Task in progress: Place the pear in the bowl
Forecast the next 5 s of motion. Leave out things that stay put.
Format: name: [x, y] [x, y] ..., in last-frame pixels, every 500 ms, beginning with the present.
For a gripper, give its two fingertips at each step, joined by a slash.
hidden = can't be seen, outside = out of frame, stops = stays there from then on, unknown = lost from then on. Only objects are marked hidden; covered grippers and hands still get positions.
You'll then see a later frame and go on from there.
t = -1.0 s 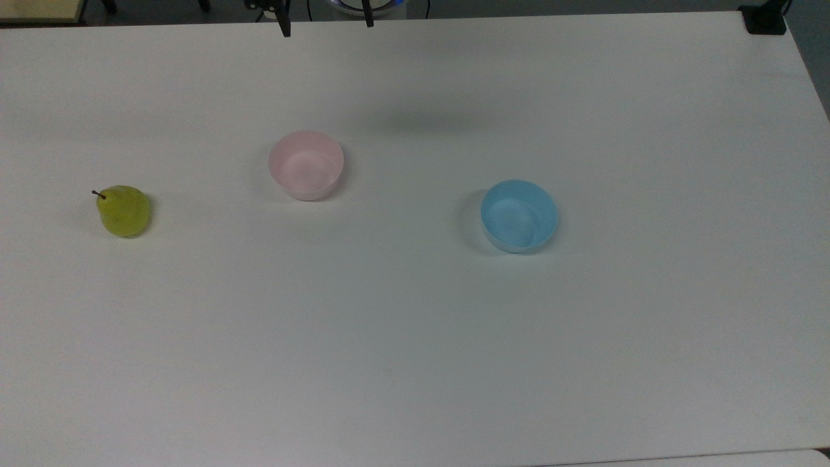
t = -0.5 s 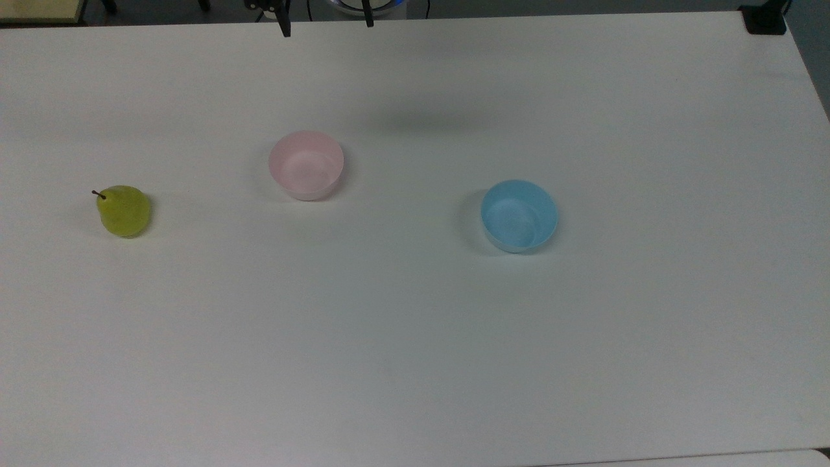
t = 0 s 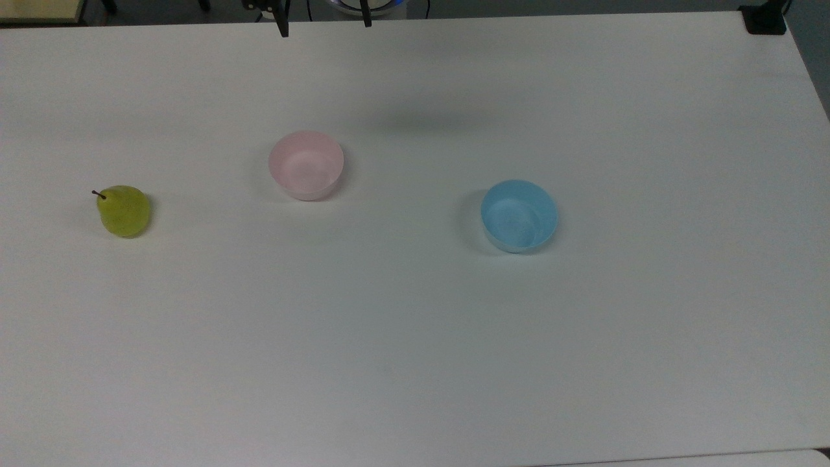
green pear: [124, 211] [124, 211] [124, 211] [124, 211] [124, 211] [125, 211] [125, 210] [125, 194] [144, 152] [190, 115] [265, 108]
gripper: [288, 29]/[363, 20] [191, 41]/[268, 33] [82, 76]/[158, 68] [71, 149]/[142, 141] [87, 188]/[152, 179] [95, 215]/[152, 206] [102, 214]/[136, 210] [100, 205]/[134, 200] [115, 145]/[154, 141] [152, 113]/[193, 109] [249, 89]/[287, 82]

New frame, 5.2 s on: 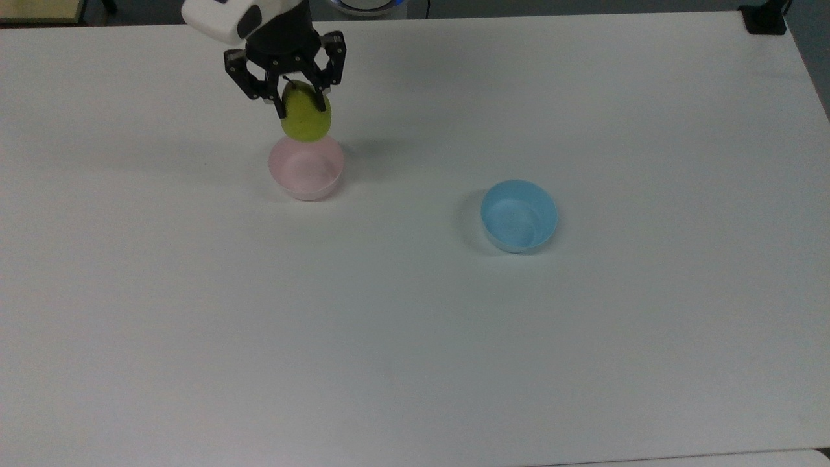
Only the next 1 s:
green pear: [305, 113] [313, 150] [308, 168]
gripper: [282, 112]/[318, 106] [297, 155]/[329, 149] [291, 175]/[323, 170]

